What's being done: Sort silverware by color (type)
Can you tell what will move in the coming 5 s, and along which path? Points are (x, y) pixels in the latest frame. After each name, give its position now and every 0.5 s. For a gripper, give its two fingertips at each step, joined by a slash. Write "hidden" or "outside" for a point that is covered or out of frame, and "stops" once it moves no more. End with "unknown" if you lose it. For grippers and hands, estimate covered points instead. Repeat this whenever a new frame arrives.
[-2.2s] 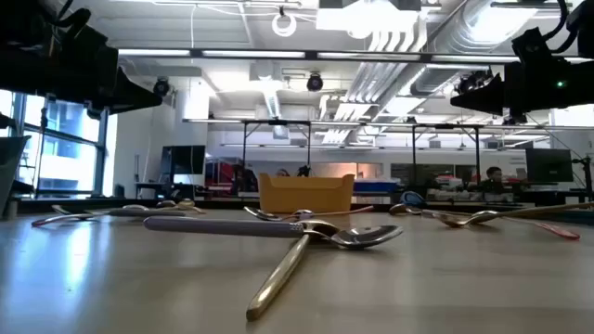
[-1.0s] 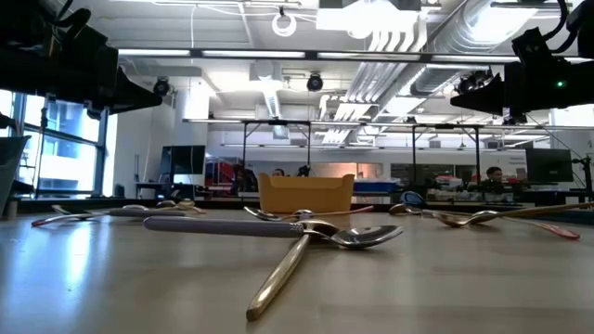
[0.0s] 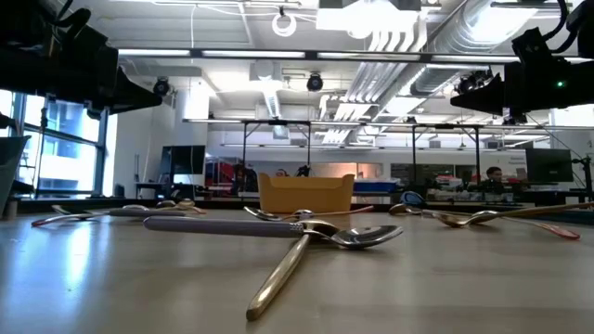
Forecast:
robot's right gripper: (451, 102)/(451, 102) (451, 102)/(451, 102) (453, 83)/(453, 83) (456, 57)/(456, 57) (434, 121)/(434, 121) (434, 163)/(438, 162) (443, 203)/(444, 202) (443, 203)/(443, 201) (417, 186)/(418, 185) (403, 197)/(401, 194) (399, 203)/(392, 197)

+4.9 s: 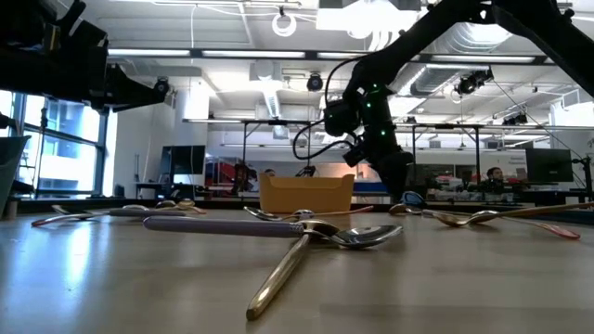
gold spoon: (428, 212) (428, 212) (426, 212) (421, 203) (417, 194) (423, 137) (452, 49) hidden hidden hidden hidden
robot's right gripper: (398, 200)/(391, 195) (400, 210)/(392, 203) (398, 207)/(394, 204) (395, 201)/(395, 201) (391, 169)/(391, 169) (416, 113)/(416, 113) (498, 11)/(498, 11) outside outside outside outside

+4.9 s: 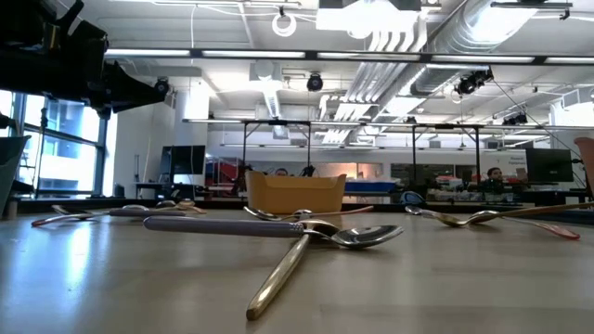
robot's left gripper: (164, 97)/(164, 97) (164, 97)/(164, 97) (164, 97)/(164, 97) (164, 97)/(164, 97) (164, 97)/(164, 97) (164, 97)/(164, 96) (164, 98)/(165, 97) (165, 95)/(165, 94) (165, 91)/(165, 90) (170, 114)/(170, 114) (192, 119)/(192, 119)
robot's right gripper: outside outside outside outside outside outside outside outside (469, 97)/(469, 97) (317, 86)/(317, 86) (346, 141)/(346, 141)

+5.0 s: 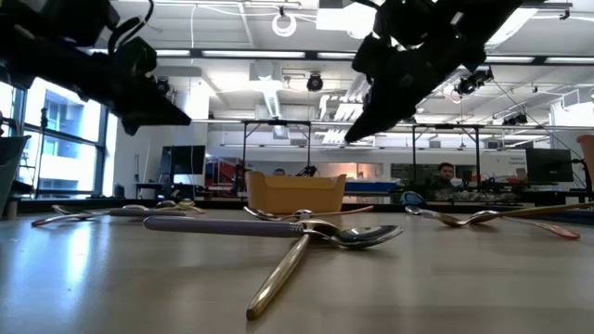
red-handled silver spoon: (305, 214) (305, 214) (303, 214) (295, 184) hidden hidden hidden hidden hidden hidden hidden
robot's left gripper: (192, 119)/(192, 119) (201, 109)/(201, 109) (203, 97)/(203, 97) (202, 100)/(202, 100) (202, 101)/(202, 101) (202, 101)/(202, 101) (202, 101)/(202, 101) (201, 102)/(201, 102) (198, 112)/(198, 112) stops
robot's right gripper: (346, 141)/(346, 141) (353, 198)/(352, 198) (348, 224)/(348, 223) (335, 189)/(336, 189) (312, 140)/(313, 140) (317, 188)/(318, 188) (326, 195)/(327, 195) (327, 183)/(332, 181) (309, 172)/(309, 172) (301, 177)/(301, 177) (307, 133)/(307, 133)

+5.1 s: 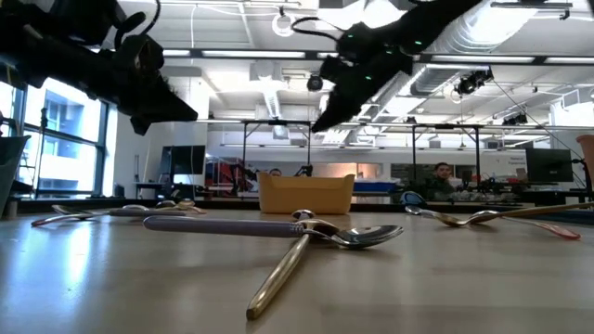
gray-handled silver spoon: (121, 212) (121, 212) (120, 212) (118, 211) (121, 211) (130, 206) (139, 202) hidden hidden hidden hidden
robot's left gripper: (198, 116)/(198, 116) (191, 141)/(191, 141) (168, 181)/(165, 177) (152, 220)/(147, 223) (170, 191)/(169, 193) (170, 215)/(165, 217) (182, 207)/(180, 208) (174, 102)/(176, 98) (14, 65)/(23, 62) outside outside
robot's right gripper: (313, 129)/(313, 129) (351, 82)/(351, 82) (368, 69)/(368, 69) (368, 70)/(368, 70) stops

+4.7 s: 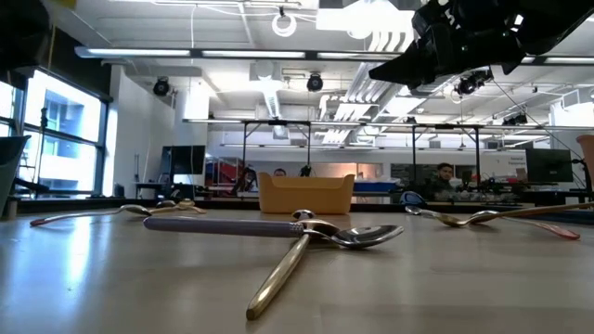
blue-gray plastic bin: (7, 173) (4, 160) stops
red-handled silver spoon: (179, 207) (179, 207) (179, 207) (179, 207) (179, 207) (179, 207) (177, 207) (175, 207) (173, 207) (200, 173) (264, 134)
robot's left gripper: outside outside outside (65, 119)/(66, 112) (219, 121)/(219, 121) (203, 142)/(203, 142) (199, 182)/(192, 183) (197, 204)/(187, 208) (190, 207)/(189, 208) (214, 167)/(214, 167) (284, 107)/(284, 107)
robot's right gripper: (369, 74)/(369, 74) (369, 75)/(369, 75) (369, 73)/(369, 73) (382, 70)/(382, 70) (384, 63)/(384, 63) (386, 59)/(386, 59) (386, 58)/(386, 58) (384, 66)/(384, 66) (384, 64)/(384, 64) stops

